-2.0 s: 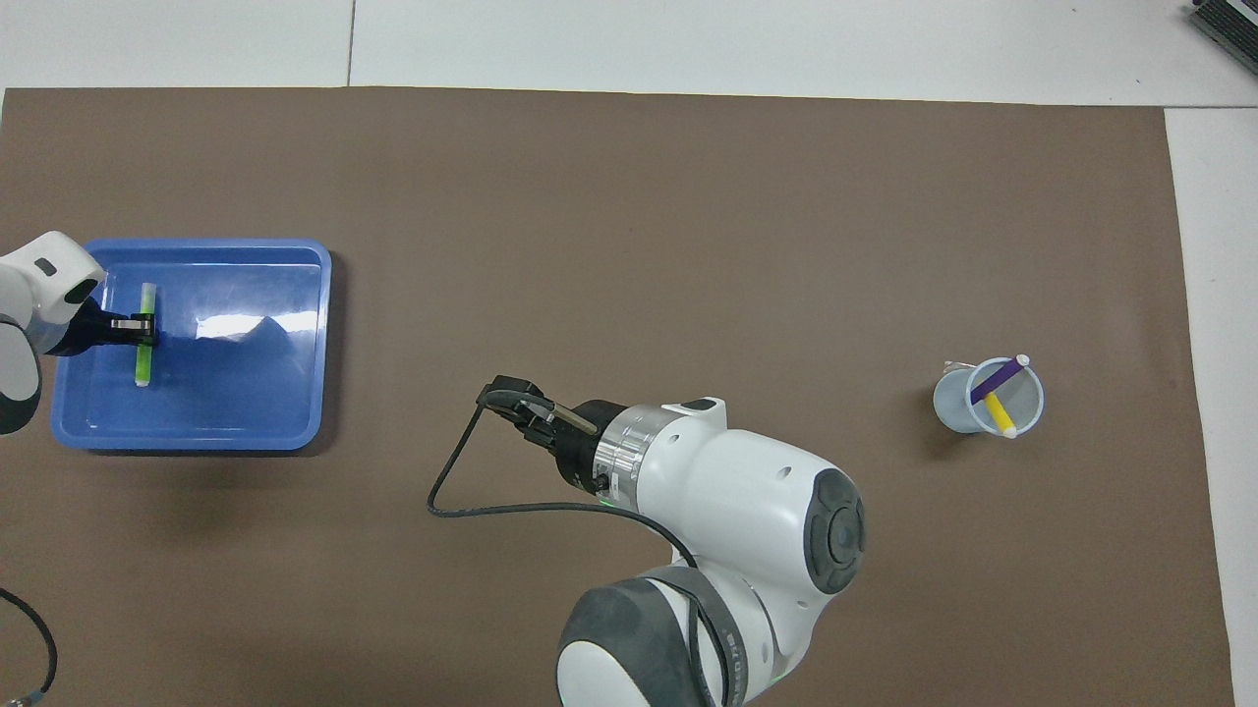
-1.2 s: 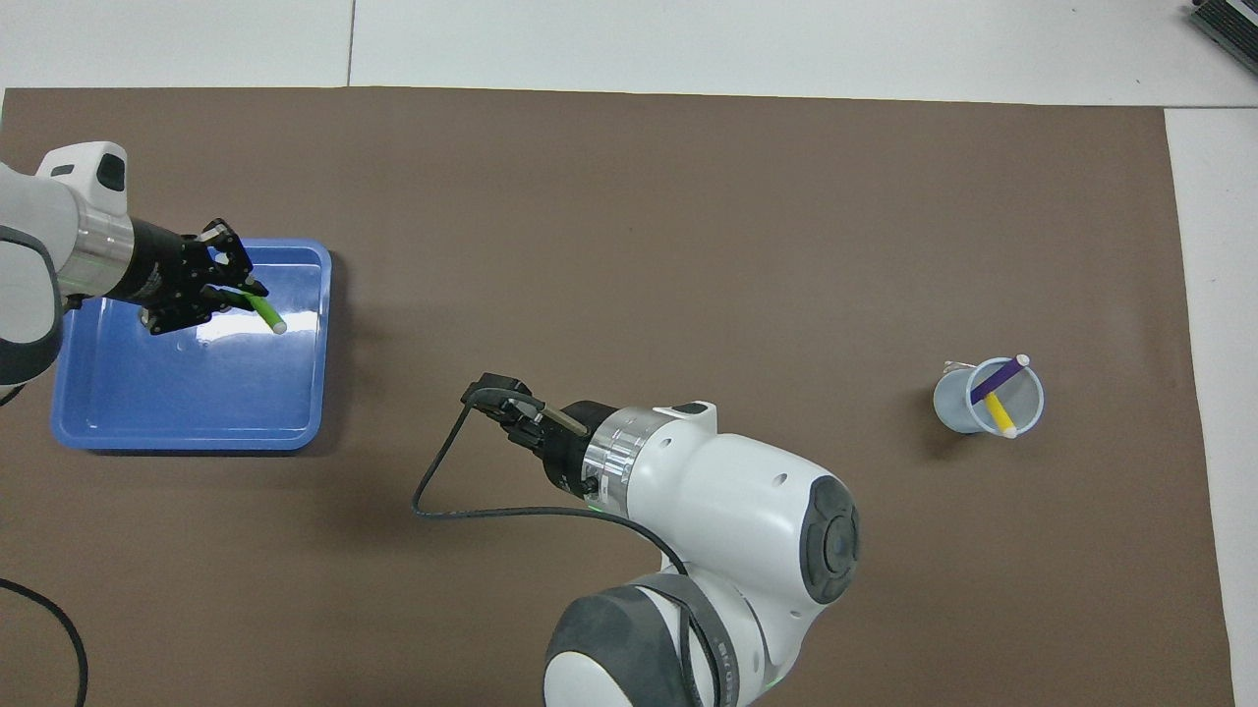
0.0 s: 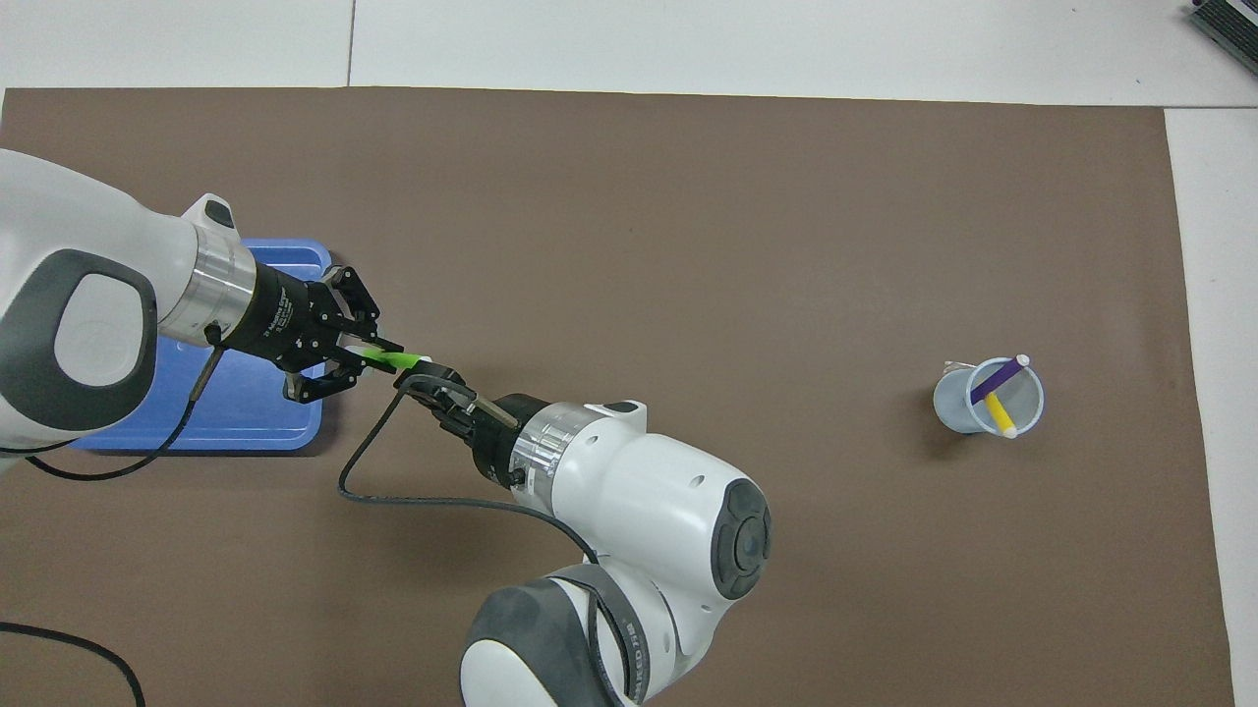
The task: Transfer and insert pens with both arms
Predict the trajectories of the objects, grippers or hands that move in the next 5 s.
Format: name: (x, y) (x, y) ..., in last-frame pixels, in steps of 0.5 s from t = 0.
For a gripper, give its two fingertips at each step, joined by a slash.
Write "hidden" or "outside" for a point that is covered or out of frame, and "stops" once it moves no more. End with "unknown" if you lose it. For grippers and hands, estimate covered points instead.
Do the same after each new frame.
green pen: (389, 357) (403, 374) (404, 382) (404, 382) (401, 381) (407, 385) (435, 398) (481, 409) (574, 432) (752, 476) (988, 462)
robot's left gripper: (391, 348)/(386, 364) (415, 367)/(410, 382) (415, 374)/(409, 389) (415, 377)/(409, 392) (410, 375)/(404, 390) (419, 366)/(398, 412) (417, 349)/(372, 424) (345, 372)/(277, 419) (251, 352)/(168, 371) (156, 309)/(58, 330) (122, 332)/(12, 349)
robot's right gripper: (446, 417)/(404, 381) (443, 404)/(406, 372) (444, 392)/(418, 371) (444, 392)/(419, 372) (438, 388)/(428, 379) (439, 388)/(428, 380) (463, 396)/(451, 391) (501, 401)/(488, 398) (585, 421)/(571, 422) (754, 455)/(740, 460) (990, 440)/(979, 452)

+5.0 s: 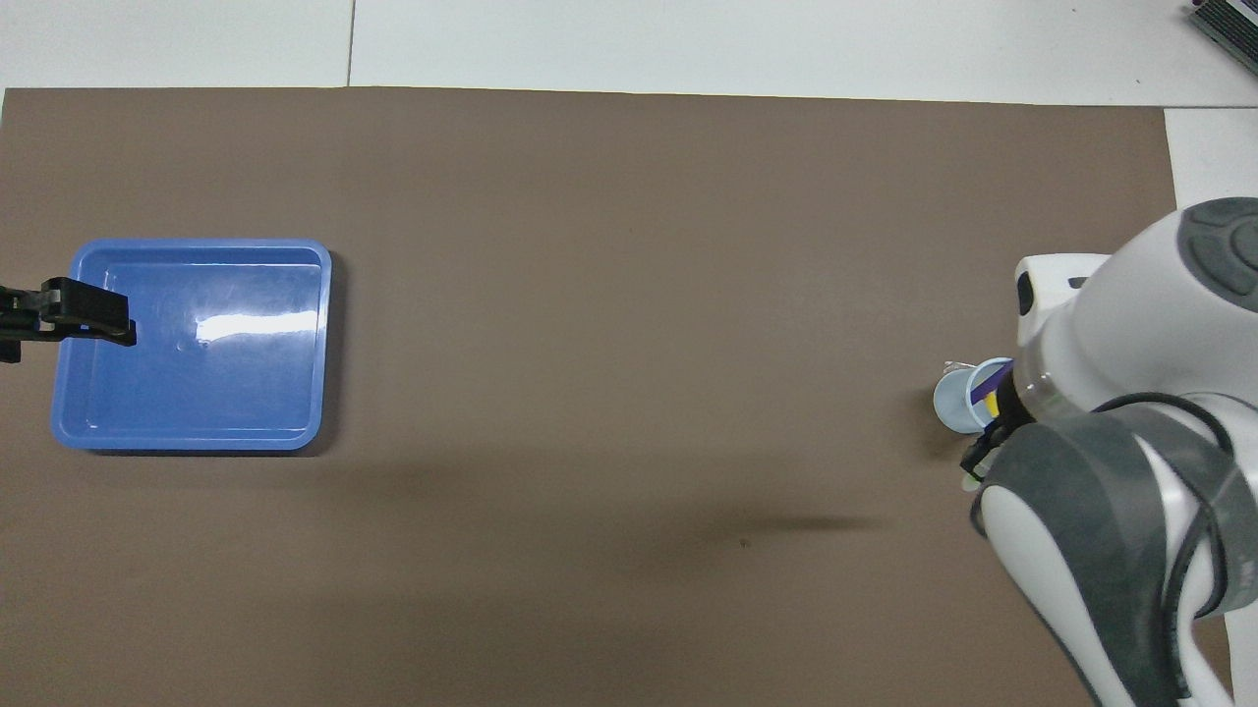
green pen: (985, 464) hidden hidden hidden hidden hidden hidden (983, 403) stops
robot's left gripper: (121, 332)/(12, 349) (124, 362)/(14, 370) (133, 343)/(22, 348) (127, 329)/(18, 335) (137, 328)/(29, 335) (131, 323)/(22, 330) (121, 316)/(11, 323) stops
robot's right gripper: (987, 441)/(975, 453) (1032, 385)/(1022, 397) (1008, 374)/(998, 386) (1006, 372)/(997, 385) (1016, 367)/(1006, 379) (991, 350)/(981, 362) (982, 368)/(971, 383) (1013, 383)/(986, 417) (1061, 384)/(1003, 450) (1079, 374)/(1017, 439) (1047, 376)/(989, 447)

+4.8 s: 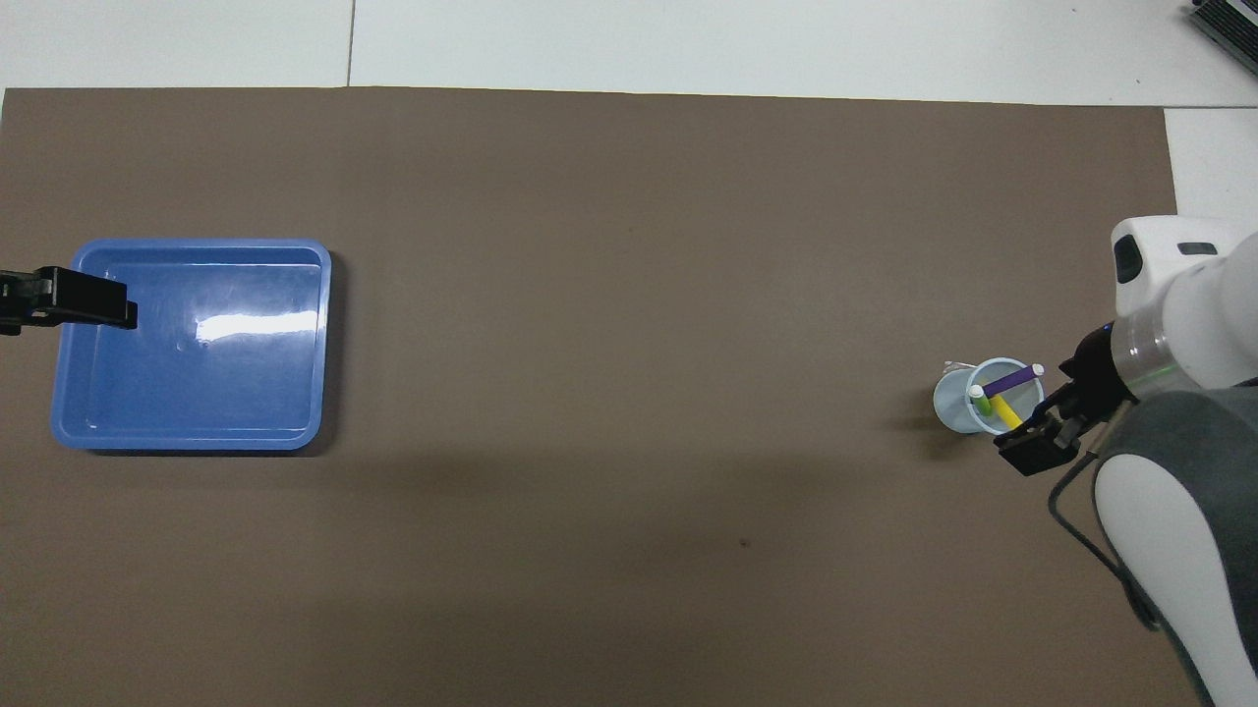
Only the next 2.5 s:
robot's right gripper: (1065, 375)/(1005, 444) (1051, 352)/(986, 424) (1109, 346)/(1025, 399) (1126, 336)/(1040, 385) (1133, 337)/(1043, 379) (1142, 335)/(1048, 371)

